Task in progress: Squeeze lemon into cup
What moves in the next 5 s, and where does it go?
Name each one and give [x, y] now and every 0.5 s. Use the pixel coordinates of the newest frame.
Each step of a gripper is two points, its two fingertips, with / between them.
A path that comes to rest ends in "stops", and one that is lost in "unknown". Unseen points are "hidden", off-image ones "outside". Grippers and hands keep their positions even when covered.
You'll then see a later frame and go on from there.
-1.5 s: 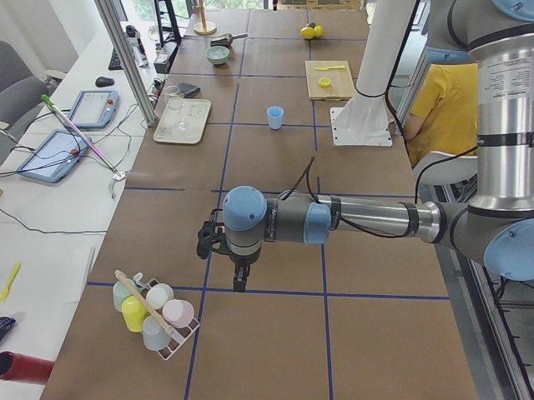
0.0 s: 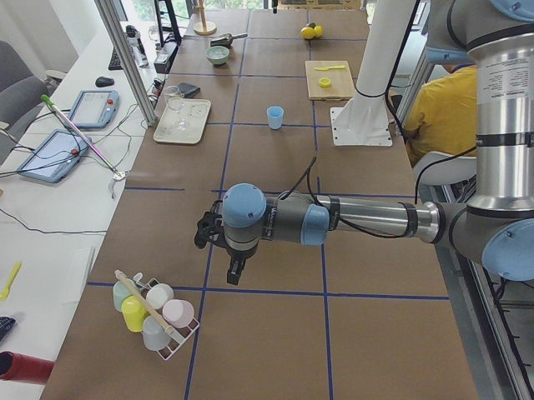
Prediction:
robot's left gripper: [235, 277]/[245, 248] [231, 269]/[243, 241] stops
robot's right gripper: [275, 15]/[273, 9] [278, 32]/[273, 28] [291, 55]/[287, 49] [315, 75]/[312, 68] [325, 81]/[322, 73] [328, 84]/[325, 75] [328, 86]/[325, 76] [328, 87]/[325, 78] [327, 87]/[324, 78] [325, 87]/[323, 81] [322, 86]/[320, 81]

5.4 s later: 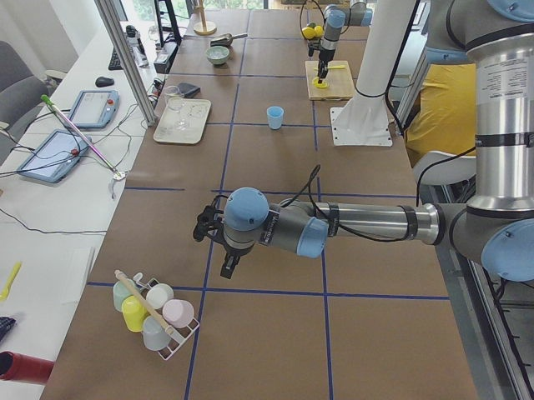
yellow lemon slice: [319, 82] [316, 80] [312, 79] [308, 81] [290, 90] [281, 98] [275, 105] hidden hidden hidden hidden
robot's left gripper: [229, 270]/[241, 241] [229, 270]/[241, 242] [229, 271]/[241, 242] [229, 272]/[241, 243] [230, 272]/[241, 244] [230, 272]/[241, 244] [229, 272]/[241, 244] [227, 271]/[239, 242] [212, 251]/[223, 226] [219, 239]/[225, 219] [229, 240]/[233, 223]
robot's right gripper: [319, 84]/[318, 80] [317, 82]/[316, 78] [314, 79]/[313, 75] [311, 81]/[310, 78] [294, 90]/[294, 87] [278, 103]/[279, 99] [276, 108]/[277, 104] [276, 110]/[278, 103] [269, 95]/[273, 89] [267, 71]/[270, 67] [267, 70]/[270, 66]

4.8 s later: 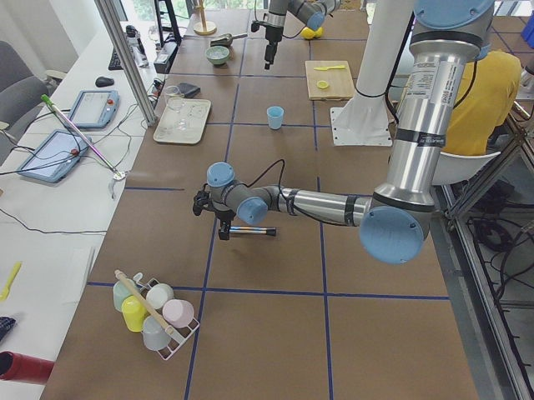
metal muddler with black tip: [248, 231] [248, 231] [248, 231] [248, 231] [248, 231] [248, 230] [249, 226] [250, 195] [251, 161] [252, 131] [255, 105]
robot's left gripper: [226, 239]/[231, 221] [231, 240]/[234, 225] [231, 239]/[234, 225] [231, 239]/[234, 226] [230, 238]/[234, 225] [233, 236]/[236, 225] [236, 232]/[238, 224] [235, 218]/[237, 212] [232, 173]/[235, 167] [244, 117]/[248, 112] [246, 74]/[251, 71]
robot's right gripper: [267, 70]/[270, 66] [267, 71]/[270, 66] [267, 71]/[271, 66] [267, 71]/[271, 66] [267, 71]/[271, 67] [267, 72]/[271, 67] [267, 71]/[271, 67] [267, 71]/[271, 66] [265, 65]/[269, 61] [259, 58]/[264, 54] [254, 50]/[259, 46]

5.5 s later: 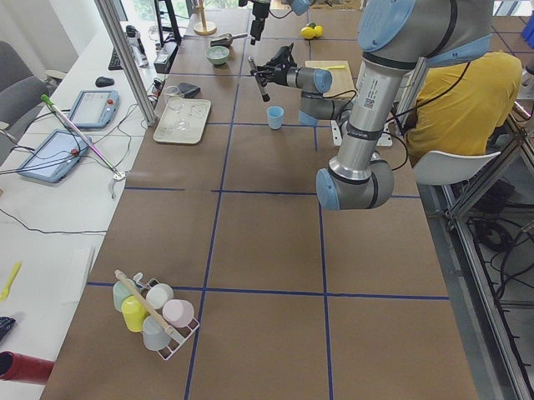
metal muddler with black tip: [259, 79] [262, 86] [265, 92] [268, 97] [270, 101] [270, 93] [271, 86] [266, 86] [251, 102] [239, 121] [239, 161]
robot's left gripper: [251, 73]/[255, 69] [255, 81]/[258, 77] [258, 86]/[261, 82] [261, 92]/[264, 89] [262, 96]/[266, 93] [264, 97]/[267, 94] [264, 92]/[267, 88] [259, 65]/[263, 62] [245, 74]/[249, 71] [227, 114]/[231, 112] [214, 156]/[218, 153]

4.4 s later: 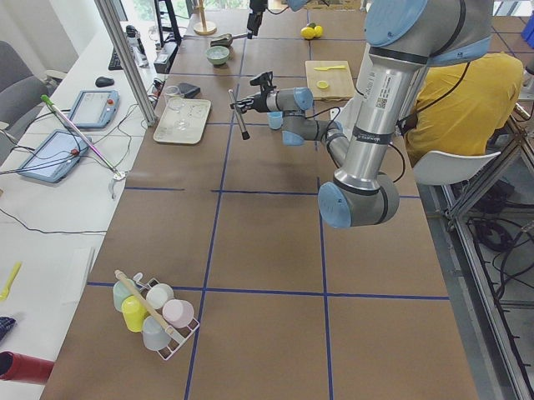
metal muddler with black tip: [239, 114] [239, 155] [239, 195] [244, 216] [254, 218] [264, 220] stops
robot's left gripper: [231, 107]/[235, 104] [214, 150]/[218, 147] [222, 195]/[226, 191] [231, 224]/[234, 219] [245, 225]/[247, 220] [251, 225]/[252, 220] [250, 224]/[251, 218] [251, 221]/[252, 216] [252, 221]/[253, 216] [252, 222]/[253, 216] [252, 223]/[254, 211]

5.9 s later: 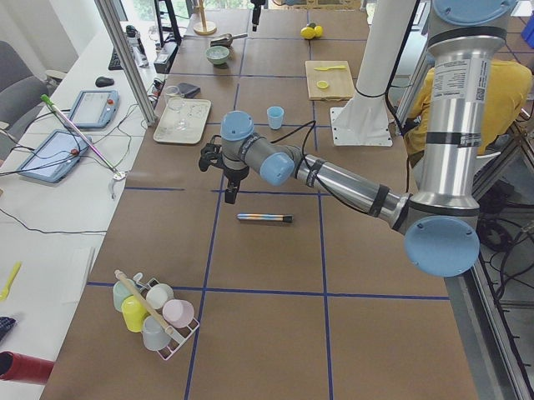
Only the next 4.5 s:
robot's left gripper: [232, 203]/[239, 181] [226, 254]/[237, 229] [233, 293]/[243, 264] [246, 283]/[252, 252] [251, 304]/[259, 273] [243, 300]/[252, 270] [237, 299]/[247, 269] [238, 302]/[248, 272] [241, 303]/[250, 272] [251, 300]/[257, 268]
robot's right gripper: [254, 32]/[256, 26] [259, 18]/[258, 12] [263, 12]/[261, 5] [263, 10]/[261, 3] [263, 11]/[261, 4] [264, 13]/[262, 6] stops

